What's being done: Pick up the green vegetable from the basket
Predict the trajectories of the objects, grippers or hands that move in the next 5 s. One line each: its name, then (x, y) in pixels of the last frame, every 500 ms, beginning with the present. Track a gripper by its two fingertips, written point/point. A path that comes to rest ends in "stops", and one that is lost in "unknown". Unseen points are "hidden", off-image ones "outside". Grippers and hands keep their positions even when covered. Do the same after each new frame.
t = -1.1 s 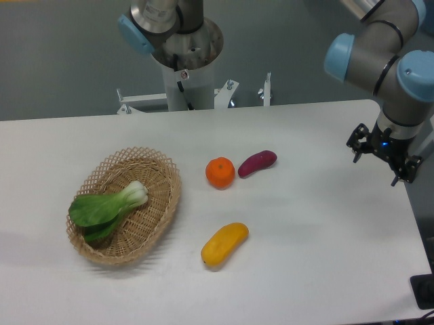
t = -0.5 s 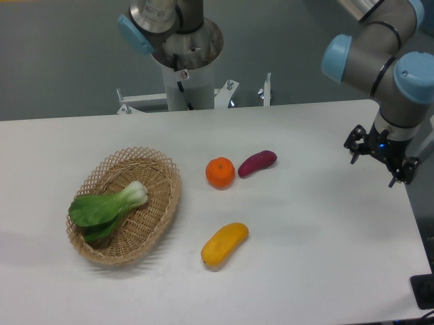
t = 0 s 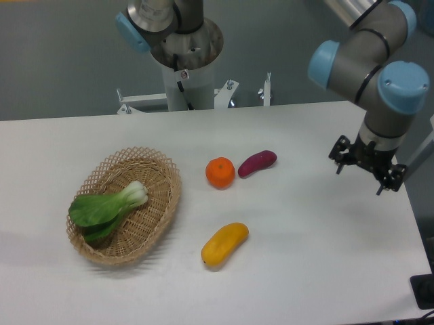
green bok choy: (106, 210) (106, 210) (106, 210) (106, 210) (106, 210) (107, 209) (110, 205) (120, 200) (184, 199) (253, 191) (325, 176)
gripper: (378, 190)/(341, 171) (325, 205)/(290, 186) (239, 231)/(208, 206) (162, 232)/(137, 203) (130, 228)/(107, 200) (117, 223)/(96, 195) (108, 214)/(99, 204) (112, 207)/(108, 203) (174, 209)/(169, 205) (251, 201)/(245, 197) (327, 184)/(321, 181)

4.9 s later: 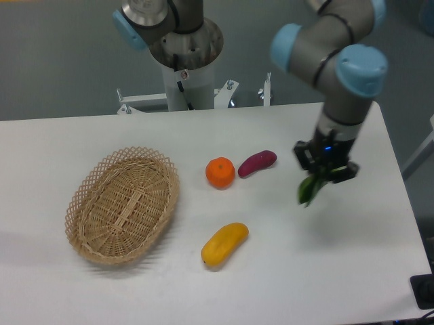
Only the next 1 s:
green bok choy: (319, 178) (358, 166) (372, 163)
gripper: (320, 186)/(313, 183) (365, 169)/(358, 166) (376, 168)/(369, 165)

